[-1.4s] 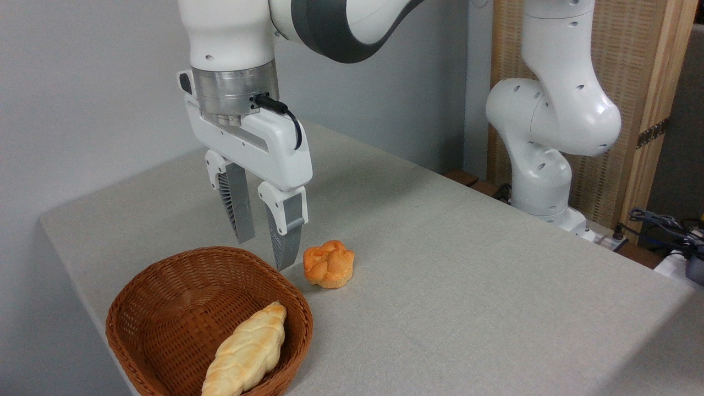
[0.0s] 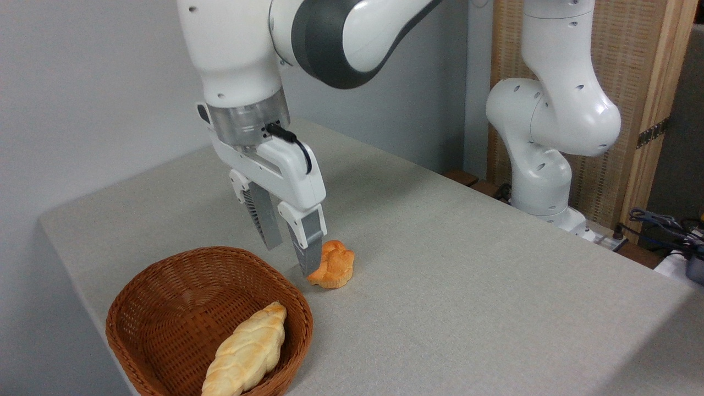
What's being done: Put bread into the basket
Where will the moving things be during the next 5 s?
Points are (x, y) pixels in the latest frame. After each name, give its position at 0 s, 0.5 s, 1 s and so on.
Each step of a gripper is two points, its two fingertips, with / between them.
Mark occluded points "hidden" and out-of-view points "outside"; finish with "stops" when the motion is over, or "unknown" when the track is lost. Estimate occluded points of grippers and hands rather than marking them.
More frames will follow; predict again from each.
round orange bread roll: (329, 264) (329, 264) (328, 263) (324, 256) (325, 256) (324, 256) (315, 254) (303, 247) (277, 258) (242, 281) (208, 303)
robot gripper: (309, 275)/(273, 248) (326, 273)/(297, 250) (340, 273)/(316, 253) (342, 277)/(320, 259) (339, 274)/(323, 261) (335, 271)/(322, 260) (325, 266)/(312, 256) (312, 259)/(297, 248) (300, 262)/(281, 247) (288, 273)/(265, 251) (276, 283)/(248, 254)

